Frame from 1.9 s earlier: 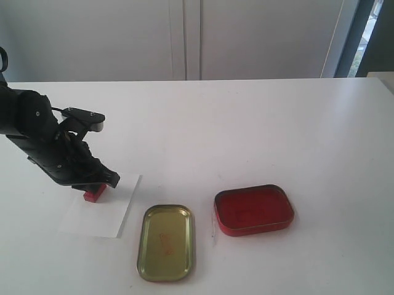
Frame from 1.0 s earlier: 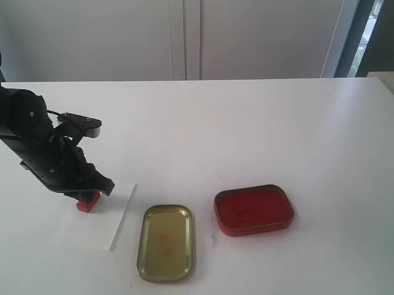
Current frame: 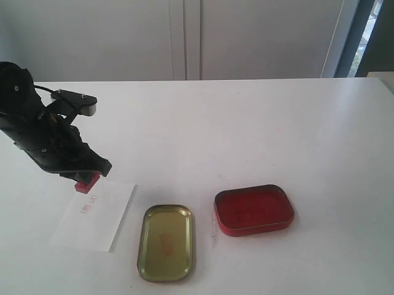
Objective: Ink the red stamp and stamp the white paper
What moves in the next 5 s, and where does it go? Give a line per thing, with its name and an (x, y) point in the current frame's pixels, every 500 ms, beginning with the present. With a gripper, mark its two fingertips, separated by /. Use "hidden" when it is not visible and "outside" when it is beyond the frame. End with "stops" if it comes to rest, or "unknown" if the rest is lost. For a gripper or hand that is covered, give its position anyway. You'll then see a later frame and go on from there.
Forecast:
red stamp: (86, 181) (78, 183) (100, 150) (118, 136) (136, 132) (155, 128) (160, 139) (166, 150) (170, 159) (170, 167) (170, 175)
robot's left gripper: (83, 175)/(93, 177) (74, 176)/(84, 179) (96, 143)/(105, 146) (115, 130)/(123, 133) (139, 132)/(145, 134) (154, 126)/(159, 127) (167, 131)/(172, 129) (161, 145)/(166, 142) (170, 161)/(174, 157) (171, 178)/(175, 174) (166, 185)/(171, 182)

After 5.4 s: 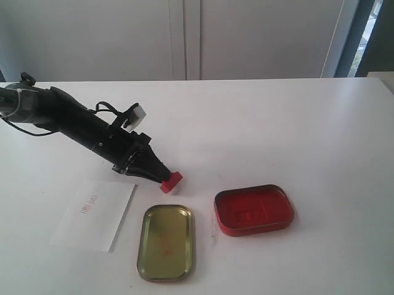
robot's left gripper: (166, 183)/(171, 180) (169, 181)/(173, 177) (165, 184)/(177, 173) (160, 181)/(173, 172) (146, 170)/(162, 165) (149, 160)/(153, 158) (150, 162)/(151, 161) (129, 157)/(131, 157) (118, 159)/(120, 160) (107, 161)/(109, 161) (95, 164)/(97, 164)

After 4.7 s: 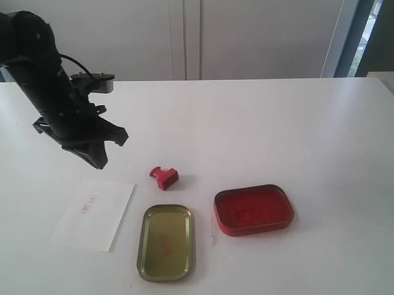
robot's left gripper: (103, 163)/(105, 163) (86, 162)/(88, 162) (66, 162)/(68, 162) (65, 162)/(67, 162) (65, 162)/(67, 162) (65, 162)/(67, 162) (51, 146)/(53, 147) outside outside outside outside

